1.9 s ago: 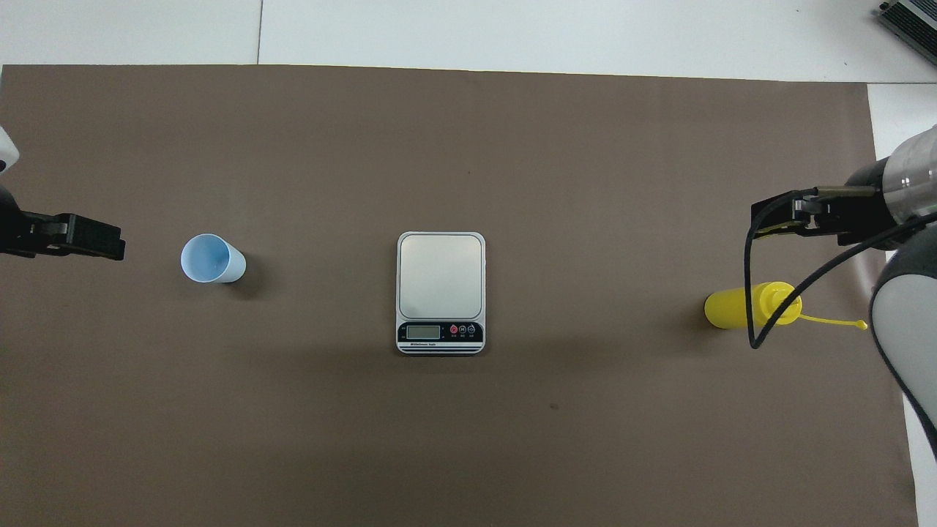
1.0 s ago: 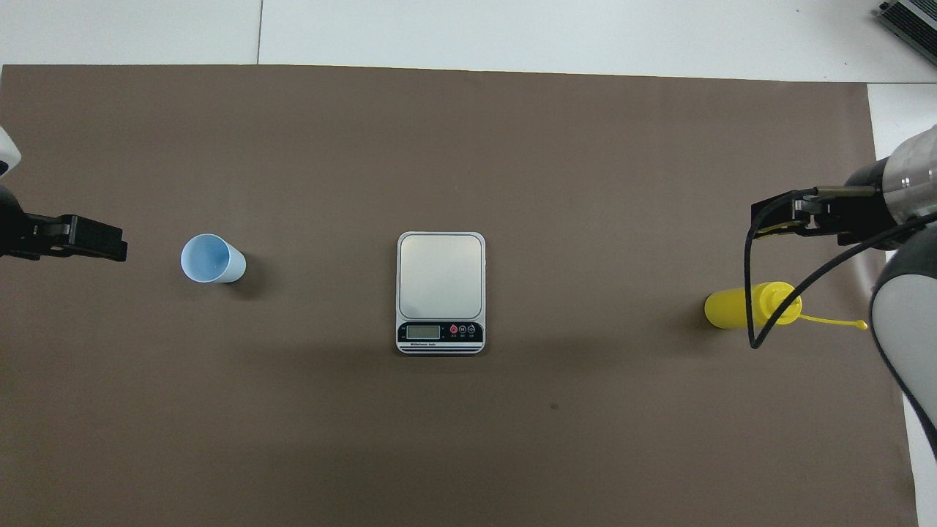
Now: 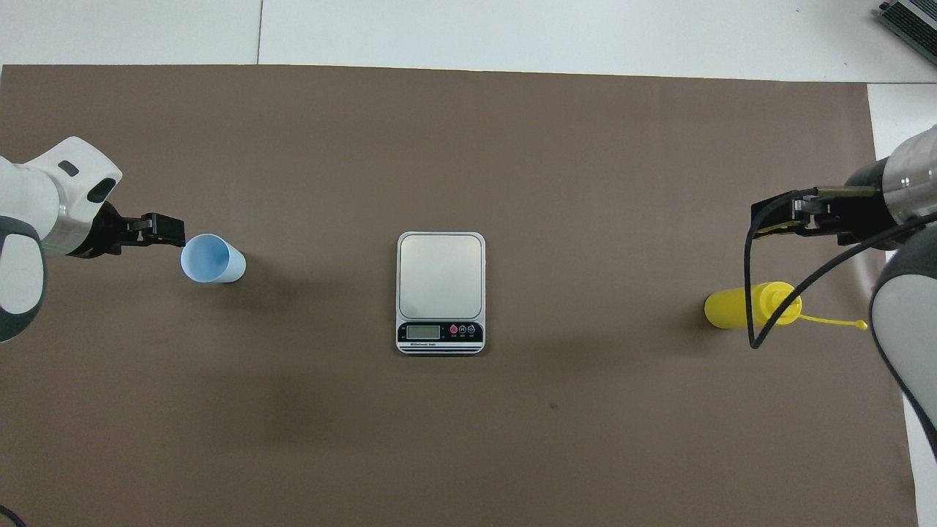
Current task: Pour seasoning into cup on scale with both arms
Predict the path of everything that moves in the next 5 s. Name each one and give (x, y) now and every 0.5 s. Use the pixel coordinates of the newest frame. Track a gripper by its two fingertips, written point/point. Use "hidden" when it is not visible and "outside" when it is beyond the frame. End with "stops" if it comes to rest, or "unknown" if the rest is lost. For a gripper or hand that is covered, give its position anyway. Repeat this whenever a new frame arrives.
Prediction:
light blue cup: (214, 259) (214, 259) (214, 259) (215, 259) (211, 241) (229, 217) (408, 246) (431, 255) (441, 258) stops
robot's left gripper: (174, 237)/(113, 245) (207, 254)/(152, 263) (214, 257)/(162, 267) (211, 262)/(195, 265) (192, 239)/(190, 239) (280, 216)/(278, 216) (393, 252)/(391, 252) (418, 263)/(416, 264) (419, 260)/(417, 261) (420, 263)/(419, 263) (432, 256)/(398, 261)

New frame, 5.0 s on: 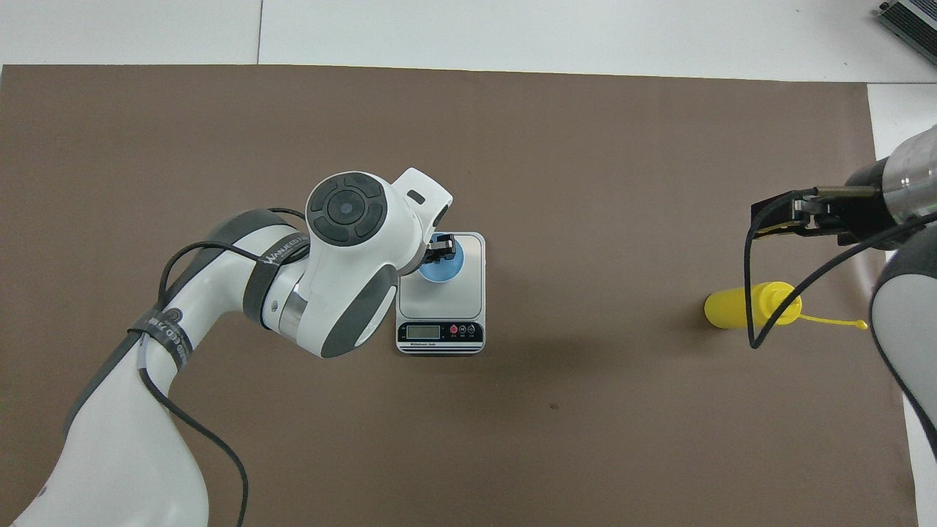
robot's left gripper: (431, 254)/(395, 260) (342, 214)/(279, 230) (219, 225)/(144, 226) (137, 231)/(58, 228) (123, 234)/(43, 231) (102, 240)/(16, 237) (108, 242)/(24, 239) (110, 241)/(26, 239) stops
robot's right gripper: (838, 235)/(757, 229) (844, 237)/(763, 230) (896, 240)/(826, 204) (871, 258)/(829, 200) (848, 270)/(822, 213) (828, 278)/(806, 225) (793, 288)/(775, 235) (761, 309)/(748, 256) (757, 314)/(744, 261) (755, 321)/(742, 268) (763, 327)/(750, 273)

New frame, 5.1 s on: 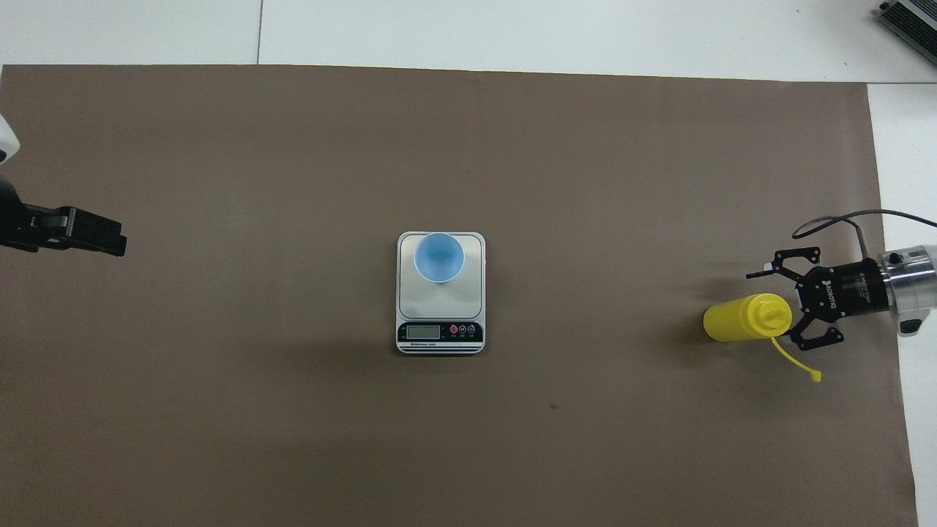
yellow squeeze bottle: (747, 318) (748, 323) (747, 322) (709, 293) (671, 264) (597, 228) (577, 211) (537, 188) (522, 184) (522, 182) (513, 179)
robot's right gripper: (761, 330)/(748, 277) (750, 349)/(735, 296) (739, 339)/(728, 303) (698, 308)/(686, 274) (648, 273)/(639, 238) (608, 242)/(599, 207) (576, 215)/(566, 180) (528, 208)/(511, 179) (531, 200)/(509, 174) (523, 201)/(498, 177) (528, 187)/(501, 165)

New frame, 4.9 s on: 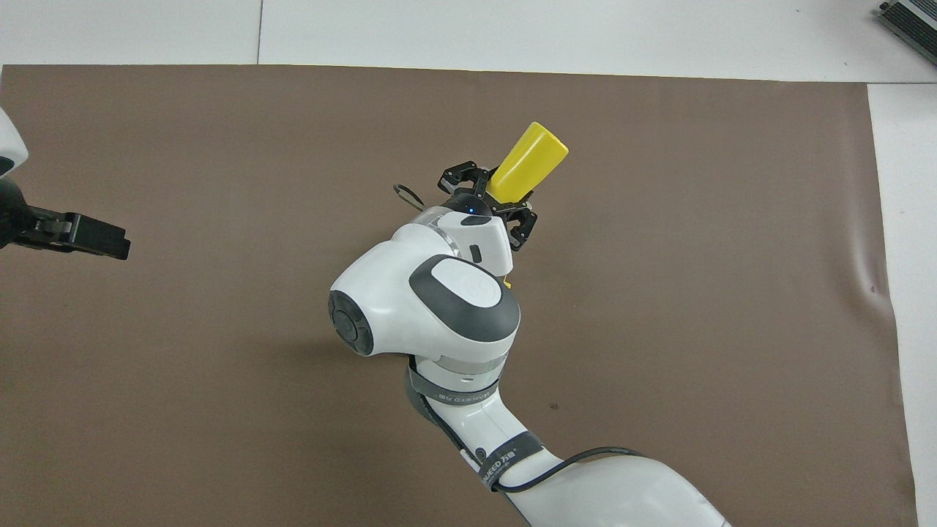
yellow squeeze bottle: (514, 179) (510, 180) (509, 180) (521, 180) (551, 180) (572, 192) (645, 195) (713, 195) (738, 243) (730, 264) (721, 276)
robot's right gripper: (529, 189)/(503, 167) (525, 187)/(499, 165) (522, 191)/(496, 168) (528, 184)/(502, 161) (548, 186)/(528, 154) (585, 210)/(574, 171) (660, 221)/(654, 180) (713, 228)/(709, 188) (727, 270)/(720, 234) (712, 282)/(707, 248) (707, 293)/(702, 261)

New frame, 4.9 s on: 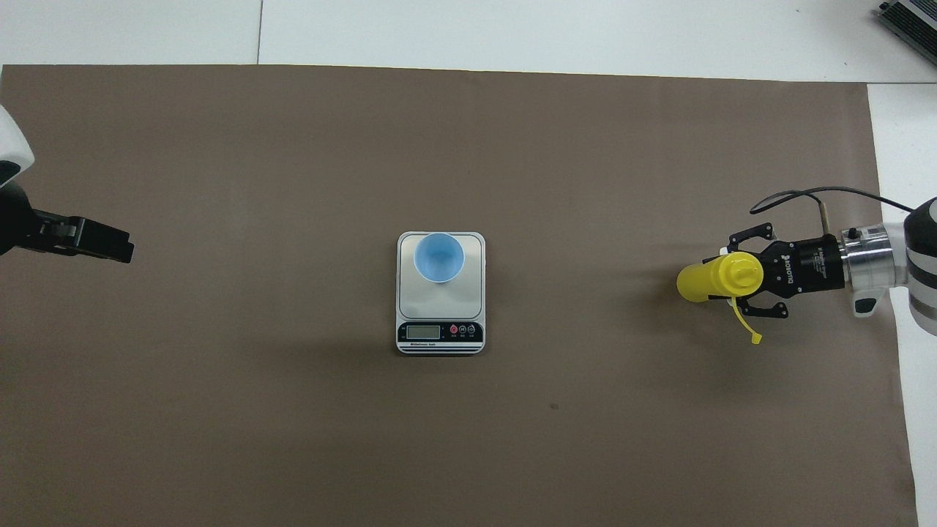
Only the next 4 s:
robot's right gripper: (708, 293)/(703, 261) (706, 292)/(702, 260) (743, 291)/(735, 237) (788, 288)/(755, 246) (816, 254)/(765, 229) (826, 220)/(760, 206) (869, 225)/(792, 211) (905, 234)/(819, 220) (890, 255)/(806, 242)

